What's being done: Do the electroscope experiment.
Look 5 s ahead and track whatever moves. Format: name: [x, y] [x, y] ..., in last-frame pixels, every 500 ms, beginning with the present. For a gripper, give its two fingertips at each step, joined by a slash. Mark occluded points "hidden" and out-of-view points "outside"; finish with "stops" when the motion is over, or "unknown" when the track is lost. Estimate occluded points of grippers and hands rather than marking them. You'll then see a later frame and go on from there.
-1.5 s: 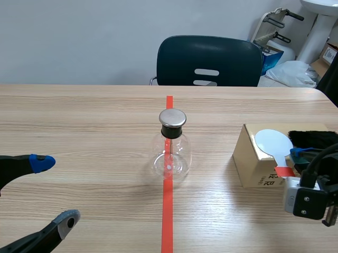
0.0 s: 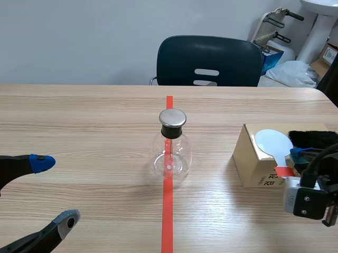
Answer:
robot's right gripper: [293, 153]/[293, 153] [323, 109]/[323, 109] outside outside outside [311, 189]/[311, 189] [297, 199]/[306, 177] [293, 204]/[310, 163] [281, 185]/[297, 144] [276, 182]/[289, 149] [283, 166]/[283, 165]

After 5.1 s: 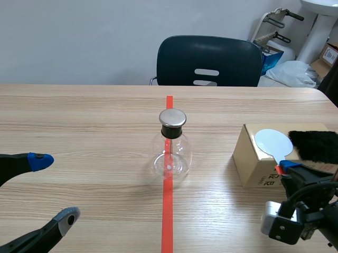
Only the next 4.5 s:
white round paddle with red-taped handle: [276, 149] [297, 127] hidden hidden hidden [327, 9] [239, 60] [215, 87] [201, 95] [187, 102]
robot's left gripper: [48, 163]/[72, 207] [48, 163]/[72, 207] [54, 169]/[71, 201] [76, 139]/[76, 139] [129, 155]/[129, 155] [133, 162]/[133, 162] stops
robot's right gripper: [283, 166]/[283, 165] [301, 150]/[302, 150] outside outside outside outside [249, 75]/[249, 74] [223, 99]/[224, 99] [216, 106]/[216, 105] [199, 116]/[199, 115]

